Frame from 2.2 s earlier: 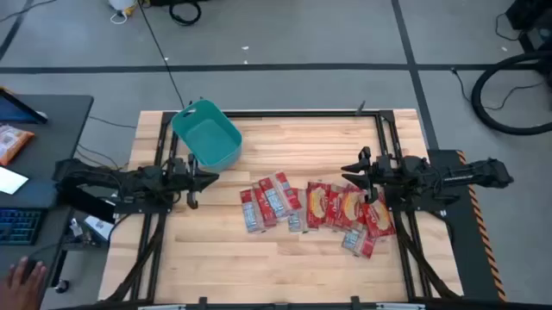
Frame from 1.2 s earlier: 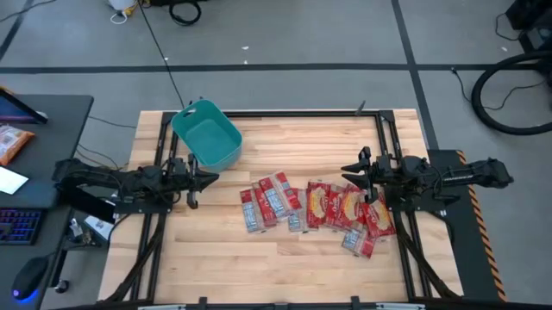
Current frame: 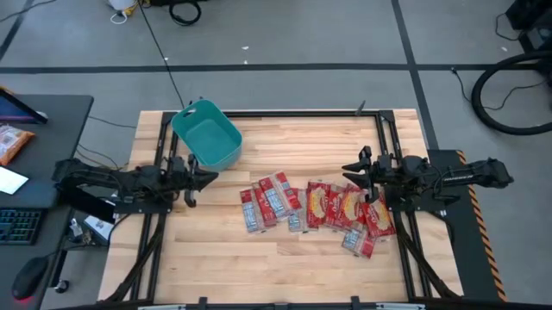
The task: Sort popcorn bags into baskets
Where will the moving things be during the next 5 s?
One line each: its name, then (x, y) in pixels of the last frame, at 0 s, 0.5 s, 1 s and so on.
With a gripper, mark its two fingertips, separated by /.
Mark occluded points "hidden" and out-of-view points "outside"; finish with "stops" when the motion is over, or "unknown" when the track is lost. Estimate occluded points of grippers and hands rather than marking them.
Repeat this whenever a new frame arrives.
teal plastic basket: (207, 135) (207, 135) (207, 135) (207, 135) (209, 134) (213, 132) (218, 130) (229, 142) (235, 152) stops
robot's left gripper: (219, 174)/(219, 175) (217, 172)/(217, 173) (226, 179)/(225, 180) (232, 180)/(233, 186) (216, 186)/(219, 191) (203, 178)/(208, 182) (220, 159)/(224, 164) (253, 177)/(254, 183) (253, 182)/(253, 188) (258, 203)/(257, 209) (264, 202)/(260, 211)
robot's right gripper: (342, 173)/(342, 167) (343, 168)/(343, 163) (354, 142)/(355, 137) (324, 149)/(325, 144) (305, 165)/(306, 160) (302, 179)/(302, 174) stops

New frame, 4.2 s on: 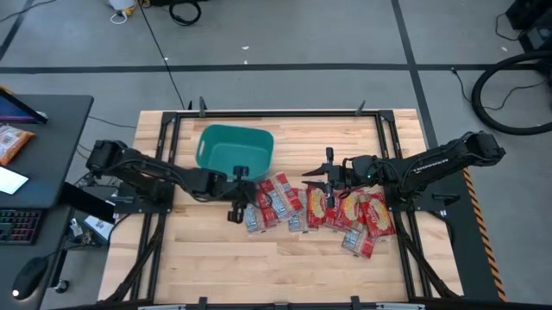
red and yellow popcorn bag: (270, 201) (271, 201) (271, 201) (272, 201) (272, 201) (272, 198) (257, 193) (249, 172) (234, 141) (230, 144) (231, 150)
red popcorn bag with blue label: (282, 196) (282, 196) (283, 196) (283, 195) (284, 195) (288, 190) (289, 180) (287, 176) stops
robot's left gripper: (254, 192)/(253, 199) (261, 207)/(259, 216) (265, 202)/(262, 210) (268, 201)/(266, 207) (268, 196)/(266, 201) (267, 201)/(267, 201) (258, 200)/(258, 200) (250, 174)/(250, 175) (227, 151)/(227, 152) (225, 152)/(225, 153) (225, 157)/(231, 164)

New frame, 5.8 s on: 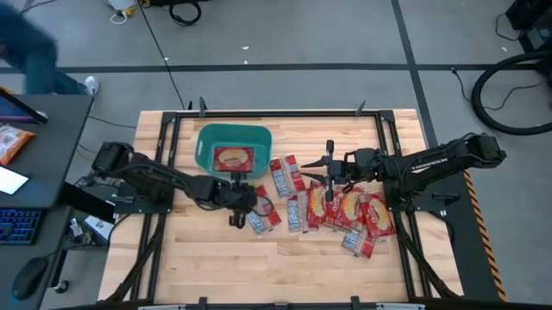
robot's left gripper: (252, 194)/(252, 203) (253, 211)/(250, 222) (255, 211)/(251, 221) (252, 219)/(251, 221) (247, 220)/(247, 220) (245, 216)/(245, 217) (250, 212)/(250, 222) (252, 214)/(250, 224) (249, 214)/(246, 224) (246, 212)/(243, 219) (243, 217)/(243, 217)

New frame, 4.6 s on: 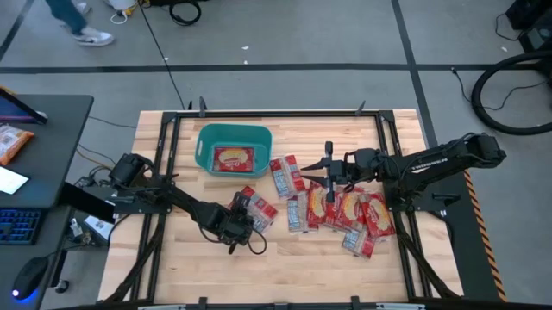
red popcorn bag with blue label: (253, 209) (251, 208) (251, 206) (251, 205) (250, 204) (251, 204) (252, 205) (251, 204) (251, 204) (247, 204) (239, 196)
robot's left gripper: (244, 213)/(242, 218) (242, 217)/(242, 217) (242, 210)/(242, 211) (243, 208)/(243, 208) (244, 208)/(244, 208) (246, 209)/(246, 209) (250, 211)/(251, 216) (252, 206)/(254, 218) (249, 205)/(250, 212) (248, 207)/(248, 209) (236, 201)/(236, 203)
robot's right gripper: (300, 176)/(300, 170) (300, 176)/(300, 170) (299, 182)/(298, 177) (284, 206)/(283, 199) (267, 217)/(265, 204) (261, 210)/(260, 201) (262, 208)/(261, 204) (261, 207)/(261, 203) (261, 208)/(261, 204) (264, 214)/(263, 205) (286, 186)/(286, 175)

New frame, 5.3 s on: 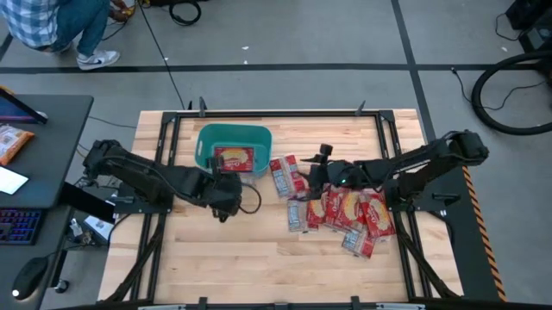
red popcorn bag with blue label: (235, 184) (234, 160) (236, 154) stops
red popcorn bag with blue label: (287, 176) (287, 176) (287, 176) (287, 176) (287, 176) (287, 175) (286, 175) (281, 178) (276, 180) (270, 181) (265, 180)
robot's left gripper: (230, 180)/(231, 182) (230, 154)/(231, 155) (235, 144)/(236, 153) (269, 166)/(269, 177) (283, 180)/(283, 189) (290, 187)/(291, 201) (286, 185)/(287, 199) (284, 190)/(284, 194) (283, 185)/(283, 185) (275, 183)/(275, 183) (261, 180)/(261, 180)

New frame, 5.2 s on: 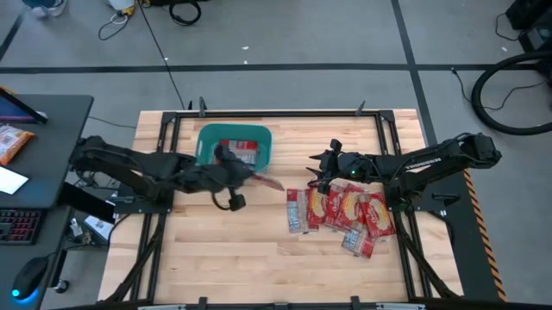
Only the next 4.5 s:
red popcorn bag with blue label: (263, 180) (232, 158) (221, 152) (220, 154) (221, 150) (218, 143) (225, 144) (232, 145) (238, 152) (240, 157)
robot's left gripper: (255, 172)/(255, 172) (231, 148)/(231, 149) (212, 142)/(213, 142) (217, 141)/(218, 141) (223, 137)/(224, 137) (212, 127)/(212, 127) (216, 129)/(217, 129) (236, 140)/(237, 141) (242, 142)/(248, 148) (247, 181)/(249, 190)

